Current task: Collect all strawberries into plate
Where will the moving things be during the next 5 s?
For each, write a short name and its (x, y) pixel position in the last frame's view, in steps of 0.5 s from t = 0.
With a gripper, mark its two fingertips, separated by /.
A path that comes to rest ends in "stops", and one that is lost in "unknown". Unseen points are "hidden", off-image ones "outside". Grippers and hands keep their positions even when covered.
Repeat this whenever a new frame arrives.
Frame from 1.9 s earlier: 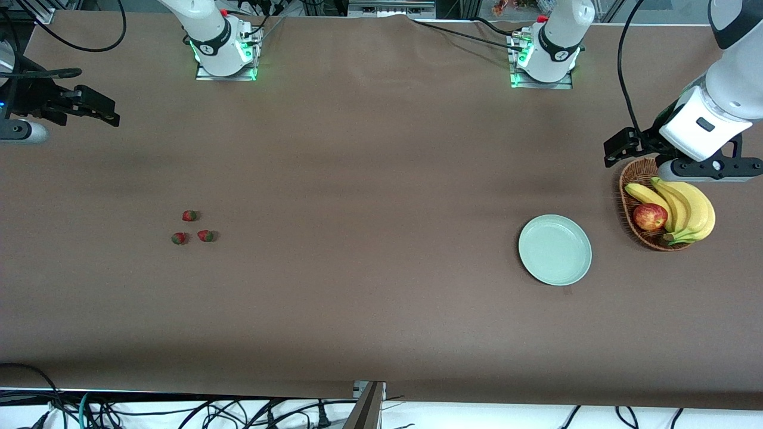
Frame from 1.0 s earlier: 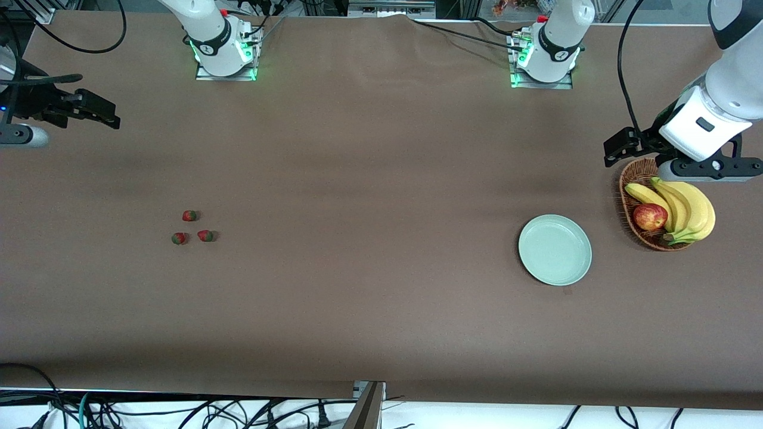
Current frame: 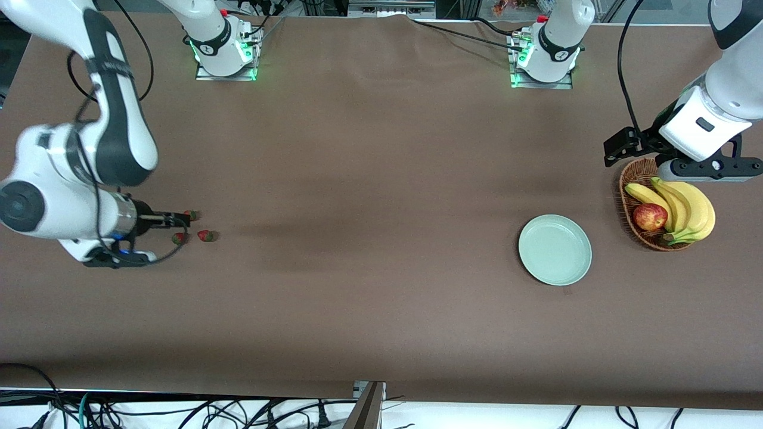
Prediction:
red strawberry: (206, 236) (206, 236) (206, 236) hidden hidden hidden hidden (398, 200) hidden (404, 200) (404, 200)
robot's left gripper: (607, 162)/(654, 162) (607, 162)/(654, 162) (607, 161)/(654, 161) (607, 161)/(654, 161) (607, 161)/(654, 161) (607, 161)/(654, 161) (607, 161)/(654, 161) (607, 160)/(654, 160) (607, 160)/(654, 159) (605, 156)/(651, 155) (593, 158)/(637, 159)
robot's right gripper: (147, 221)/(184, 222) (179, 244)/(212, 244) (189, 241)/(220, 241) (192, 236)/(222, 235) (201, 235)/(213, 234) (222, 243)/(235, 243) (314, 222)/(327, 224) (384, 205)/(396, 208) (397, 199)/(413, 203) (348, 225)/(379, 232) (234, 238)/(267, 243)

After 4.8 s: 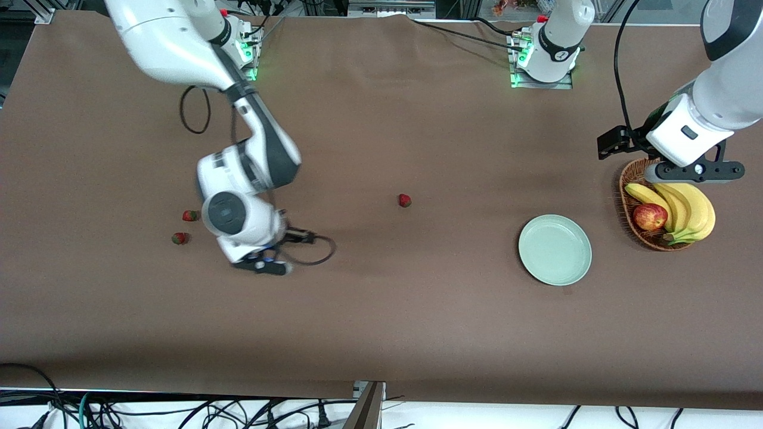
red strawberry: (404, 200) (404, 200) (404, 200) hidden hidden hidden hidden hidden hidden hidden (573, 251)
red strawberry: (190, 216) (190, 216) (190, 216) (190, 216) (190, 216) hidden hidden hidden hidden hidden (412, 218)
robot's left gripper: (600, 155)/(646, 155) (530, 174)/(570, 179) (446, 193)/(481, 189) (404, 198)/(434, 187) (390, 202)/(419, 191) (395, 203)/(417, 194) (400, 202)/(409, 198) (433, 203)/(444, 199) (521, 223)/(534, 225) (574, 240)/(583, 246) (570, 245)/(579, 254)
robot's right gripper: (269, 235)/(302, 240) (182, 238)/(215, 240) (166, 227)/(198, 227) (164, 220)/(195, 220) (168, 217)/(195, 217) (174, 217)/(195, 217) (190, 222)/(202, 222) (254, 225)/(266, 227) (337, 215)/(347, 220) (393, 207)/(403, 213) (395, 212)/(413, 222)

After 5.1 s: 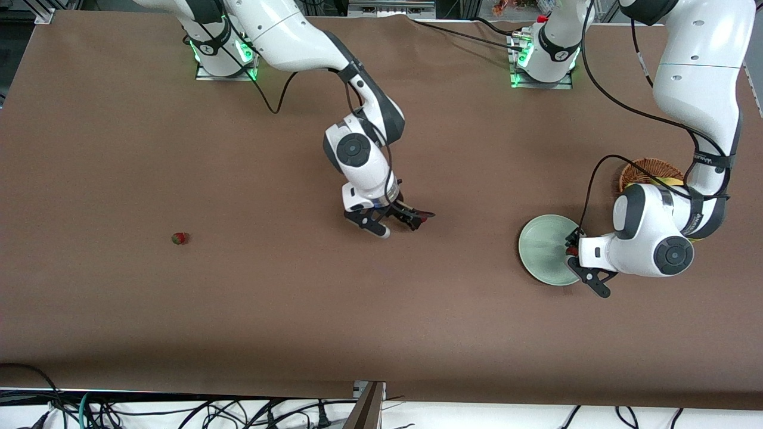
robot's left gripper: (569, 243)/(582, 256) (565, 238)/(588, 261) (526, 223)/(556, 239) (448, 206)/(481, 208) (422, 216)/(453, 214) (419, 217)/(450, 218) (420, 220)/(446, 221) (427, 220)/(439, 220) (437, 227)/(449, 227) (514, 233)/(528, 235) (558, 234)/(570, 239)
robot's right gripper: (389, 216)/(412, 228) (295, 243)/(327, 248) (186, 244)/(219, 239) (150, 244)/(181, 238) (159, 244)/(189, 237) (170, 241)/(186, 237) (175, 240)/(186, 238) (236, 239)/(247, 238) (295, 232)/(305, 234) (362, 222)/(372, 226) (400, 217)/(409, 220)

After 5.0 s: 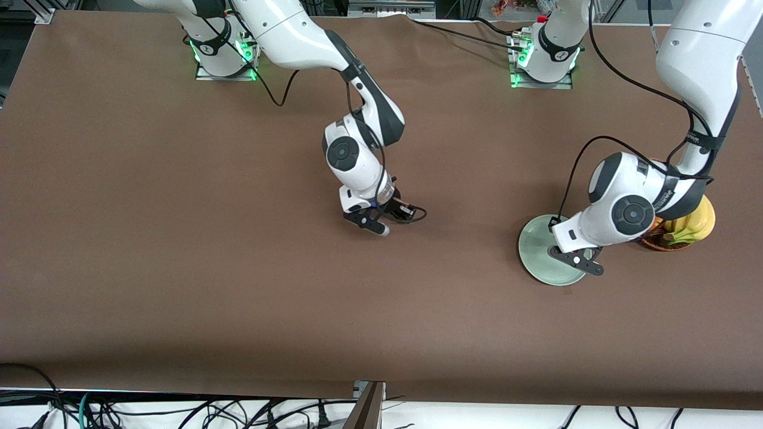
robot's left gripper: (557, 234)/(570, 239) (549, 230)/(571, 241) (528, 226)/(558, 241) (456, 206)/(488, 215) (414, 212)/(445, 218) (398, 218)/(428, 222) (407, 222)/(422, 224) (413, 227)/(425, 228) (483, 237)/(496, 239) (528, 229)/(540, 235) (525, 226)/(540, 234)
robot's right gripper: (399, 217)/(408, 220) (387, 224)/(411, 232) (304, 237)/(337, 240) (196, 213)/(233, 212) (127, 188)/(169, 185) (98, 147)/(143, 147) (81, 135)/(128, 136) (63, 138)/(109, 142) stops

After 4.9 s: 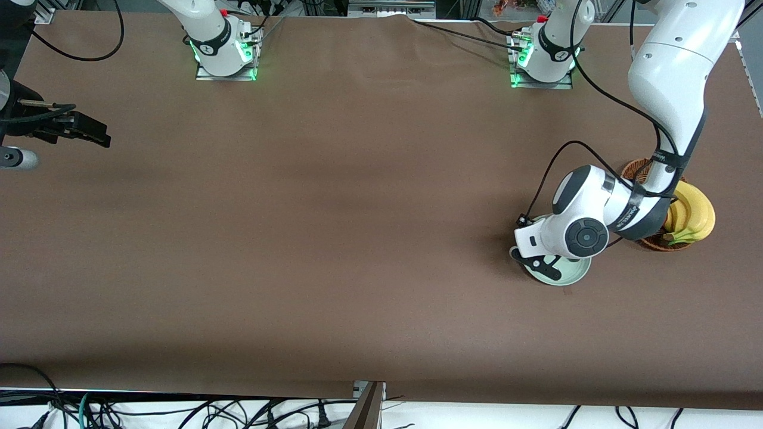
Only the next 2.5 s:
robot's left gripper: (528, 227)/(540, 233) (518, 223)/(547, 239) (546, 216)/(583, 232) (628, 193)/(680, 204) (634, 180)/(683, 185) (627, 161)/(674, 166)

